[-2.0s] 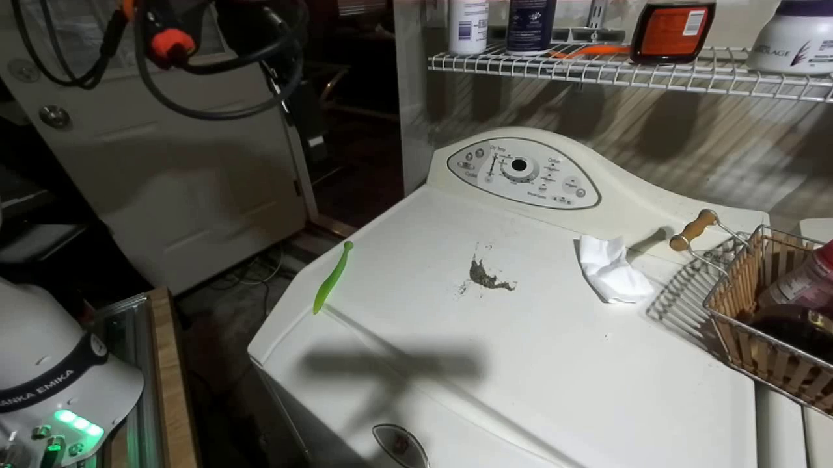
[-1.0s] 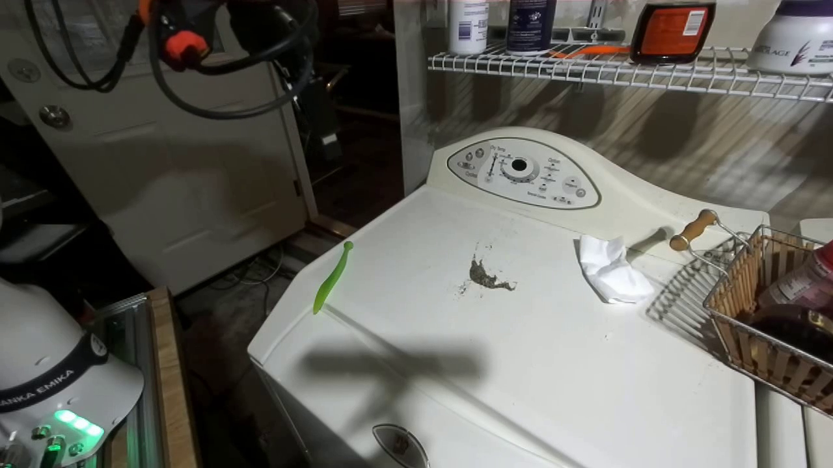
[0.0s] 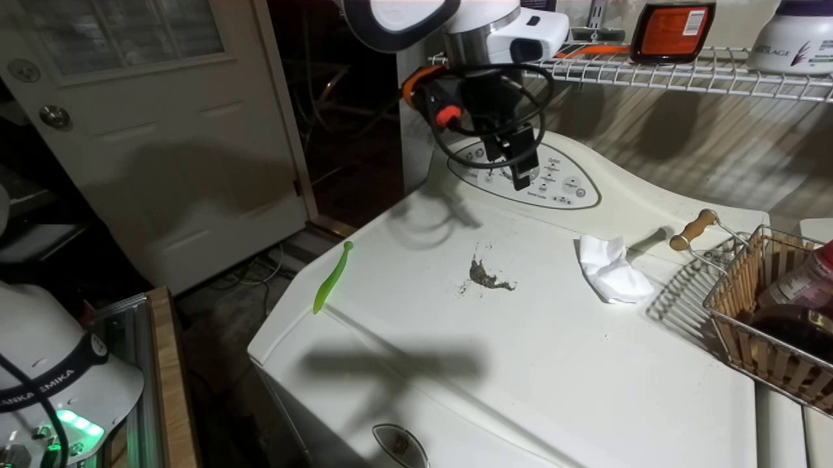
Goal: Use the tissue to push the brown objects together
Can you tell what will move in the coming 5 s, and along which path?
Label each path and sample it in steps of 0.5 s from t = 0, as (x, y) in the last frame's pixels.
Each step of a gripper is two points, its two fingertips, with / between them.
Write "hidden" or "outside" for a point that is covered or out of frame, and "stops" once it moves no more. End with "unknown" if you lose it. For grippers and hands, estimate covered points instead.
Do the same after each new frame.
white tissue: (613, 270) (613, 270) (613, 270) (613, 270) (613, 270) (613, 271) (609, 273) (580, 278) (551, 284) (544, 286) (527, 289)
gripper: (522, 187)/(497, 161) (528, 189)/(502, 163) (574, 220)/(544, 193) (605, 253)/(575, 226) (629, 273)/(599, 244) (625, 280)/(607, 262) (616, 280)/(614, 277) (584, 285)/(583, 284) (552, 288)/(551, 288) (545, 289)/(544, 288) (530, 294)/(530, 293)

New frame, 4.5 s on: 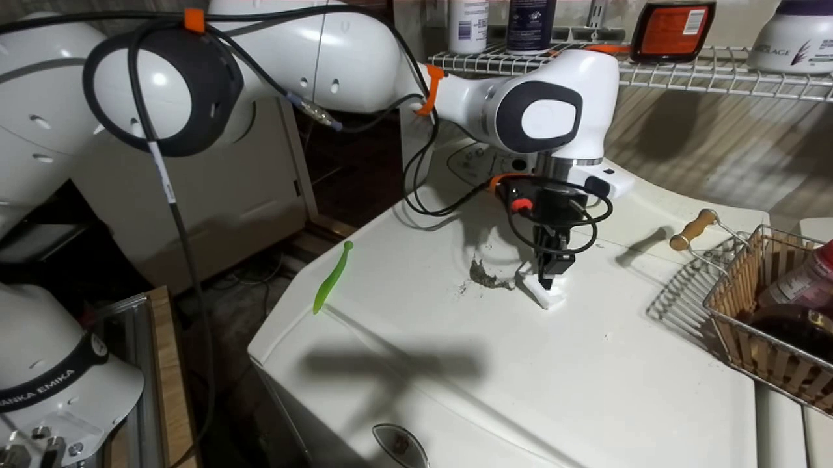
white tissue: (544, 286) (526, 290) (512, 289) (498, 287) (487, 287) (490, 296) (493, 305) (491, 308) (484, 303) (476, 290) (479, 288)
gripper: (545, 289)/(544, 288) (528, 294)/(528, 293) (505, 298)/(504, 297) (493, 295)/(493, 294) (487, 293)/(487, 292) (495, 289)/(495, 289) (492, 311)/(492, 310) (490, 322)/(490, 322) (480, 311)/(480, 310) (467, 297)/(467, 296) (464, 296)/(465, 296)

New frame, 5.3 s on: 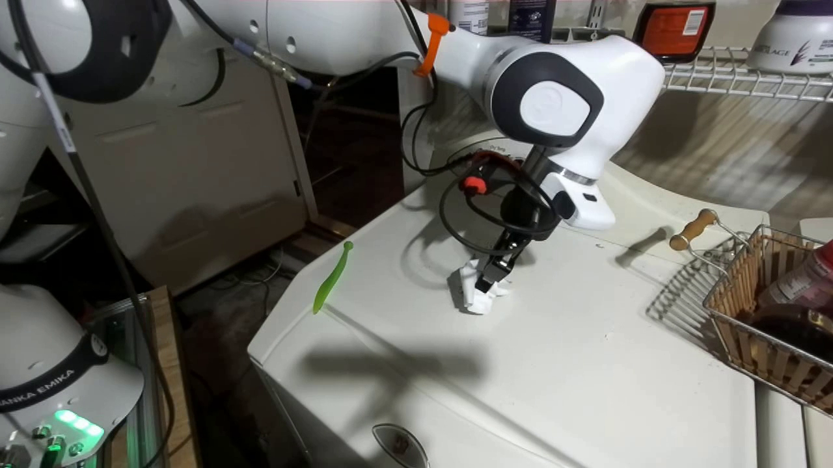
white tissue: (482, 286) (504, 287) (526, 288) (515, 284) (496, 279) (475, 272) (491, 265) (507, 238) (519, 223) stops
gripper: (481, 291)/(482, 290) (517, 278)/(518, 277) (528, 294)/(528, 293) (521, 292)/(521, 291) (491, 284)/(491, 283) (471, 279)/(471, 279) (494, 269)/(494, 269) (510, 234)/(510, 233) (524, 222)/(523, 222) (522, 208)/(521, 208) (519, 217)/(518, 216)

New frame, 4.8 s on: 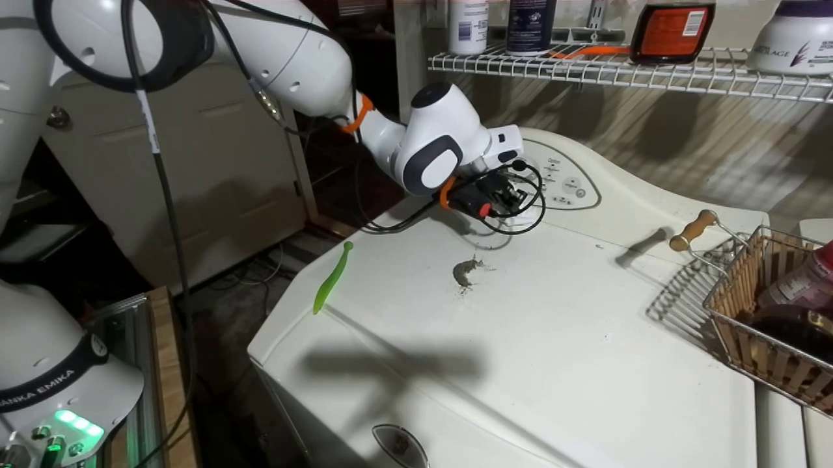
white tissue: (518, 213) (523, 227) (509, 234) (494, 243) (486, 253) (476, 263) (465, 271) (464, 270) (466, 260) (485, 253) (515, 274)
gripper: (516, 213)/(515, 212) (525, 227)/(524, 227) (511, 236)/(510, 236) (498, 246)/(497, 246) (489, 258)/(488, 258) (480, 269)/(479, 269) (465, 279)/(464, 279) (466, 277)/(465, 277) (471, 265)/(470, 265) (489, 246)/(488, 246) (517, 272)/(517, 271)

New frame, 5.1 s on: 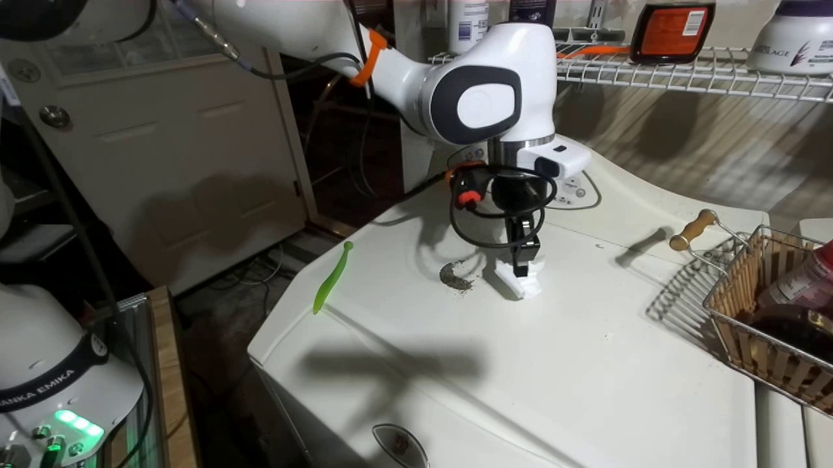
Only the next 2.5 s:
white tissue: (519, 278) (531, 281) (531, 243) (521, 265) (512, 311) (512, 311)
gripper: (523, 276)/(523, 275) (538, 290)/(536, 279) (543, 259)/(538, 235) (524, 287)/(518, 261) (541, 314)/(535, 284) (537, 289)/(529, 260)

